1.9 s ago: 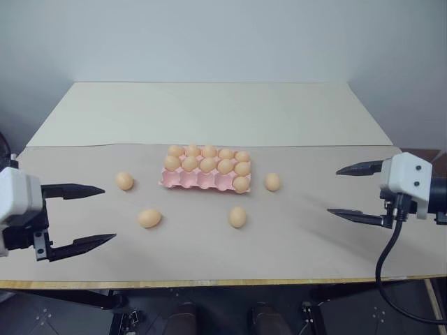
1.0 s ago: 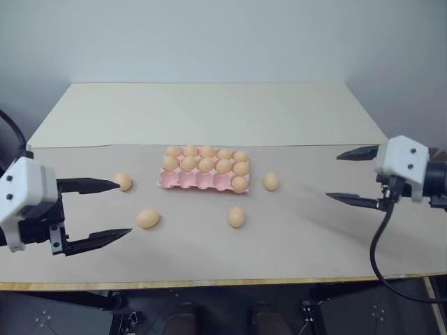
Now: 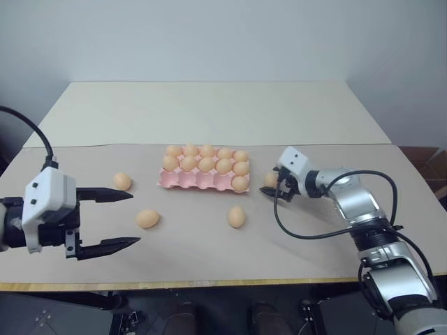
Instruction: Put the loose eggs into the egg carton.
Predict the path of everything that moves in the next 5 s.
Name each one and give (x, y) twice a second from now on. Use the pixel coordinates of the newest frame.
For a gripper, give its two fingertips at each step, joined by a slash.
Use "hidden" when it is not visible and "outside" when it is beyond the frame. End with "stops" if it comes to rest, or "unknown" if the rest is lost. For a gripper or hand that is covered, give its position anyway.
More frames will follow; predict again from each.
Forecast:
brown egg: (271, 181) (263, 179) (224, 165) (218, 178) (219, 179) (220, 179) (220, 179) (220, 179) hidden (218, 180) (218, 180)
brown egg: (237, 217) (237, 217) (237, 217) (234, 217) (236, 217) (236, 217) (236, 217) (236, 217) (224, 196) (203, 166) (202, 171)
left gripper: (133, 196)/(141, 239) (126, 202)/(134, 243) (109, 214)/(117, 253) (110, 214)/(118, 253) (120, 201)/(129, 241) (125, 195)/(133, 235) (129, 195)/(137, 235) (132, 200)/(139, 240) (126, 209)/(133, 248) (117, 216)/(126, 254) (115, 216)/(124, 253)
right gripper: (272, 169)/(259, 188) (264, 169)/(254, 184) (224, 154)/(214, 171) (220, 152)/(207, 176) (272, 181)/(266, 213) (309, 196)/(306, 233) (262, 190)/(258, 225) (236, 200)/(229, 230) (221, 183)/(213, 209) (201, 153)/(193, 174) (231, 167)/(225, 194)

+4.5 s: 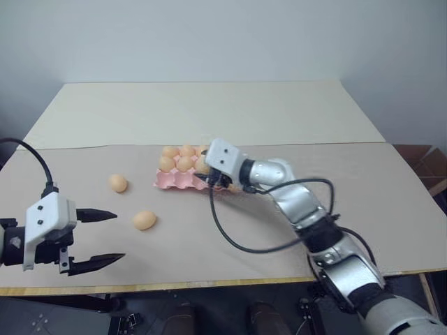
brown egg: (203, 166) (202, 171) (202, 176) (201, 179) (203, 179) stops
brown egg: (145, 221) (145, 221) (145, 221) (145, 220) (147, 219) (147, 218) (151, 202) (163, 179) (175, 178) (184, 178) (187, 177)
left gripper: (117, 216)/(126, 254) (115, 216)/(124, 253) (112, 215)/(123, 251) (113, 215)/(123, 250) (135, 200)/(145, 230) (146, 204)/(156, 229) (149, 194)/(160, 210) (156, 175)/(168, 188) (156, 172)/(167, 190) (142, 181)/(151, 203) (135, 180)/(145, 191)
right gripper: (201, 153)/(193, 174) (231, 167)/(225, 194) (260, 182)/(256, 214) (284, 196)/(282, 231) (276, 193)/(271, 228) (273, 193)/(265, 227) (275, 188)/(266, 221) (276, 184)/(265, 217) stops

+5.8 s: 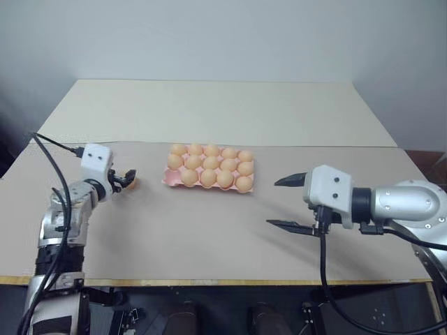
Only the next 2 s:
brown egg: (128, 180) (139, 173) (157, 166) (167, 166) (169, 175)
left gripper: (124, 178)/(135, 171) (135, 169)/(150, 172) (152, 161)/(166, 168) (158, 156)/(172, 170) (146, 157)/(164, 181)
right gripper: (274, 184)/(265, 221) (277, 182)/(267, 218) (278, 179)/(268, 215) (281, 179)/(269, 214) (284, 181)/(272, 215)

